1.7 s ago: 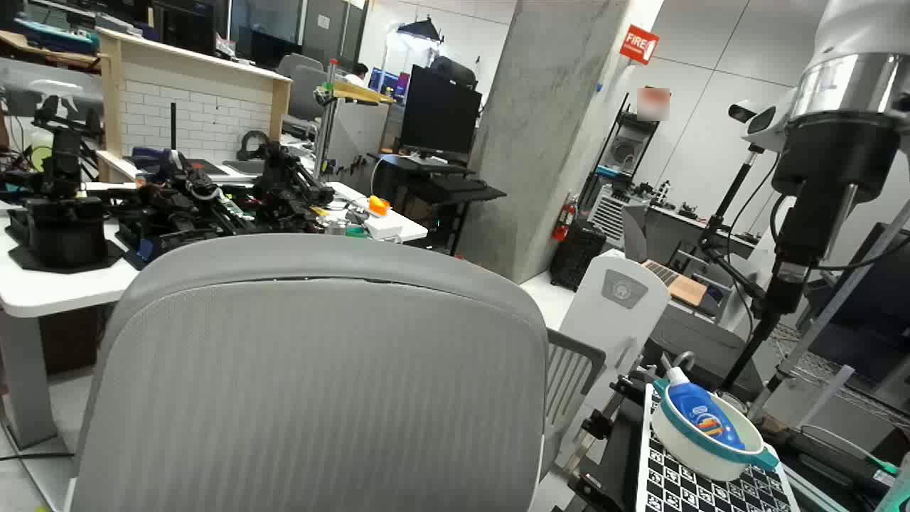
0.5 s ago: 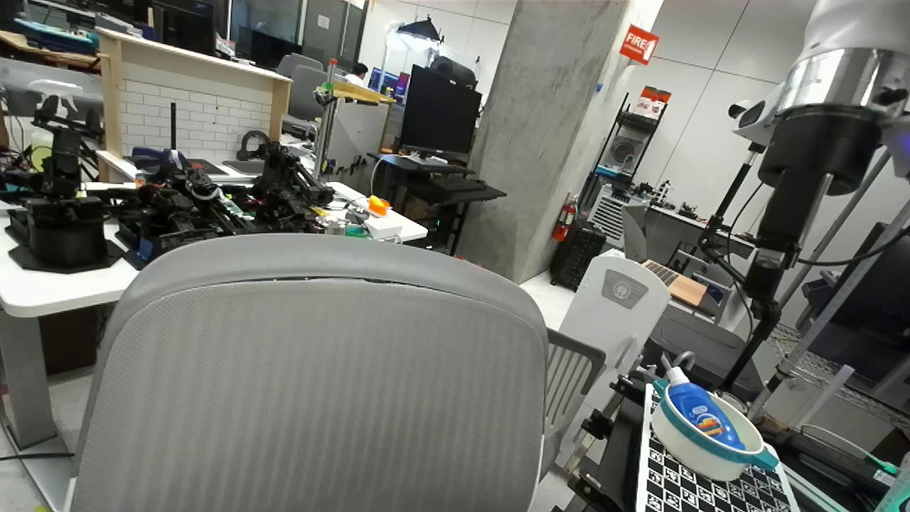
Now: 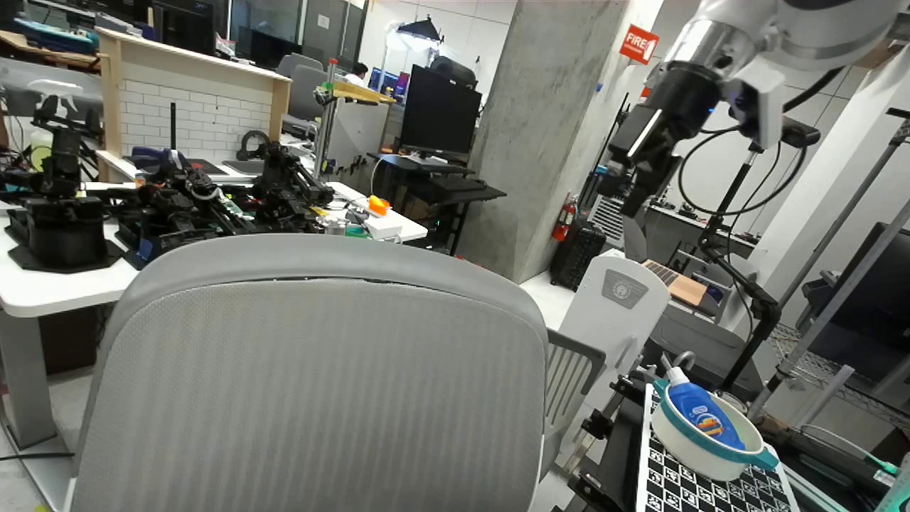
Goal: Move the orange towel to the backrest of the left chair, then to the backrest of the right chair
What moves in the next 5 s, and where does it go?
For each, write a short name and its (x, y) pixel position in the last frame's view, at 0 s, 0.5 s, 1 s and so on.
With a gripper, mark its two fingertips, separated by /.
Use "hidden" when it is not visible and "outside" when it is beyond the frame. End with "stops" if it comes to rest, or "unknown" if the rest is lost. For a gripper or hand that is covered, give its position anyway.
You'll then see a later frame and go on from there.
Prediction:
orange towel: hidden hidden hidden hidden hidden hidden hidden hidden (445, 210) (427, 144) (409, 78)
gripper: (627, 217)/(606, 199) (524, 204)/(492, 185) (475, 229)/(433, 214) (478, 230)/(429, 218) (490, 256)/(441, 248) (483, 287)/(445, 280) (463, 281)/(452, 278) (464, 243)/(460, 241) (473, 155)/(469, 153) (477, 79)/(474, 75) outside

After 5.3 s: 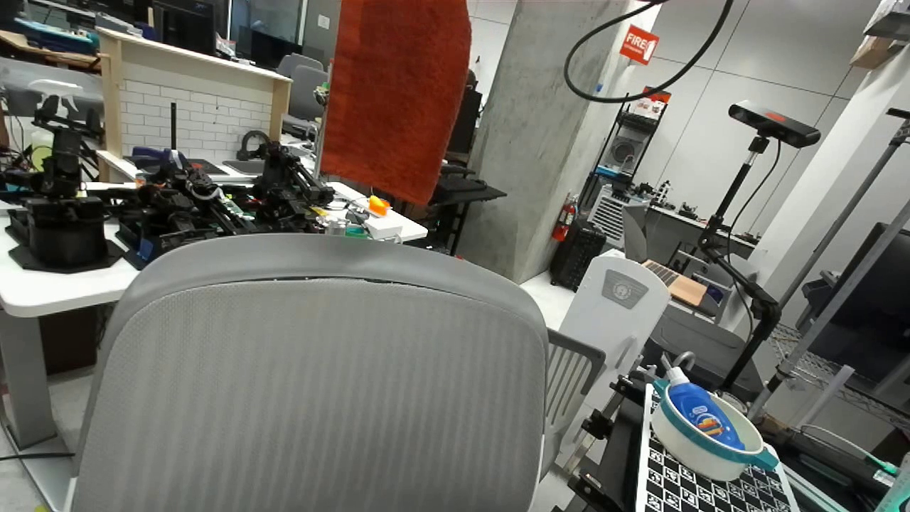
orange towel: (395, 88) (406, 182) (415, 247) (422, 270) (425, 246) (416, 224) (396, 255) (372, 306) (357, 337) stops
gripper: (426, 1)/outside (426, 111)/(420, 107) (424, 166)/(419, 163) (426, 194)/(422, 193) (430, 167)/(426, 166) (420, 138)/(416, 137) (393, 152)/(389, 150) (378, 164)/(373, 163) (392, 181)/(358, 170) (441, 148)/(383, 118) (552, 177)/(495, 153)

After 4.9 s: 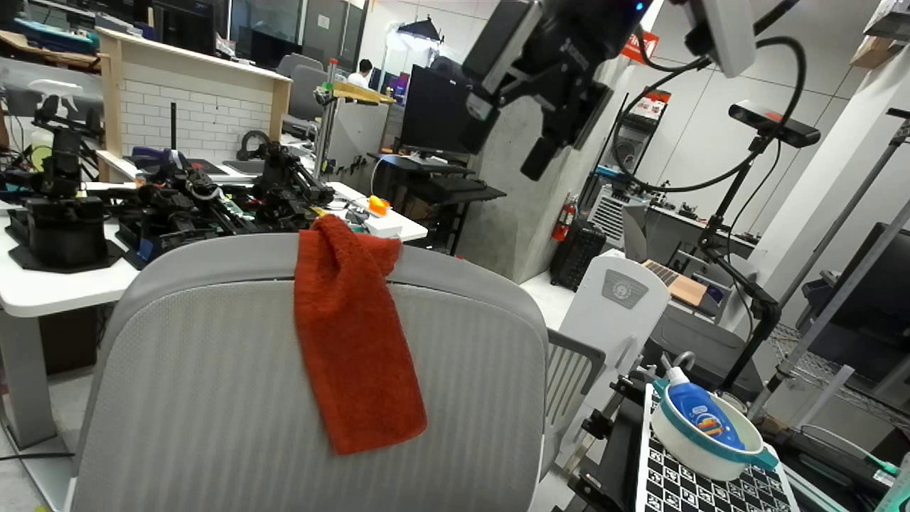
orange towel: (357, 336) (357, 336) (357, 336) (357, 336) (357, 336) (357, 336) (357, 336) (350, 337) (338, 336) (340, 311) (361, 233)
gripper: (525, 174)/(469, 149) (575, 192)/(520, 171) (544, 177)/(491, 148) (467, 150)/(414, 122) (384, 172)/(319, 147) (360, 200)/(286, 186) (364, 212)/(291, 204) (351, 237)/(312, 235) (336, 233)/(328, 233) (344, 212)/(337, 212) (385, 143)/(379, 141)

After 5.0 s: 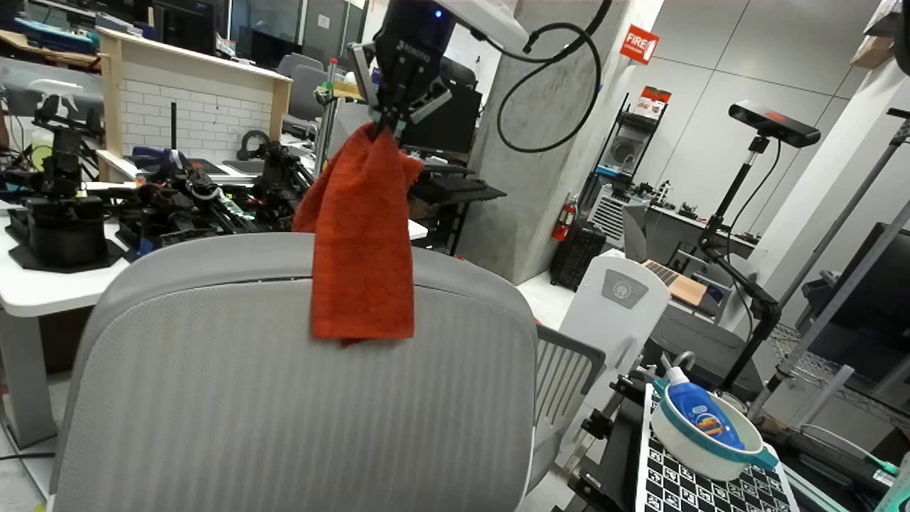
orange towel: (361, 233) (402, 160) (416, 124) (393, 149) (371, 184) (374, 200) (406, 230) (455, 244) (509, 251) (512, 254) (485, 245)
gripper: (385, 143)/(379, 141) (435, 86)/(430, 83) (448, 54)/(444, 51) (419, 83)/(414, 80) (392, 117)/(386, 114) (401, 130)/(395, 128) (426, 170)/(420, 168) (480, 184)/(474, 181) (557, 193)/(552, 190) (548, 197)/(544, 194) (508, 198)/(504, 196)

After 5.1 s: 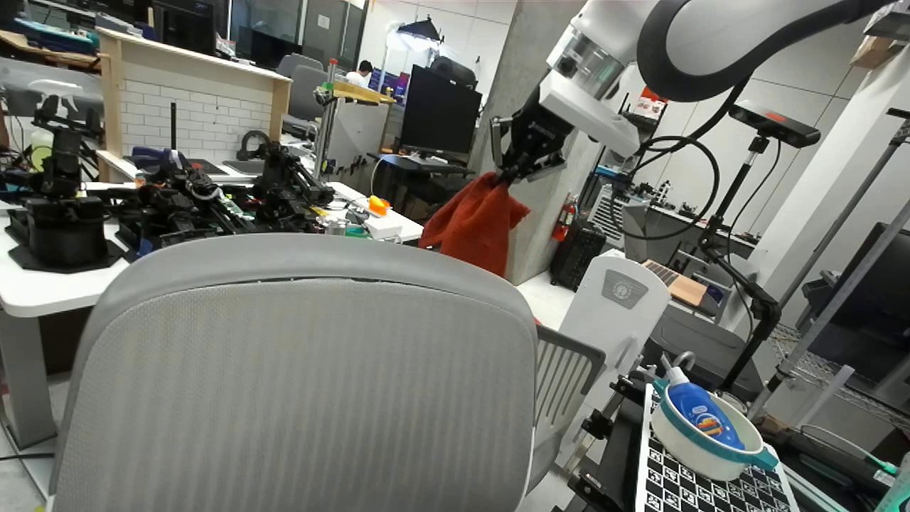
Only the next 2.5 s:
orange towel: (473, 242) (458, 228) (464, 236) hidden hidden hidden
gripper: (499, 191)/(494, 189) (481, 175)/(477, 172) (489, 185)/(485, 183) (508, 218)/(490, 210) (528, 223)/(485, 206) (531, 218)/(486, 198)

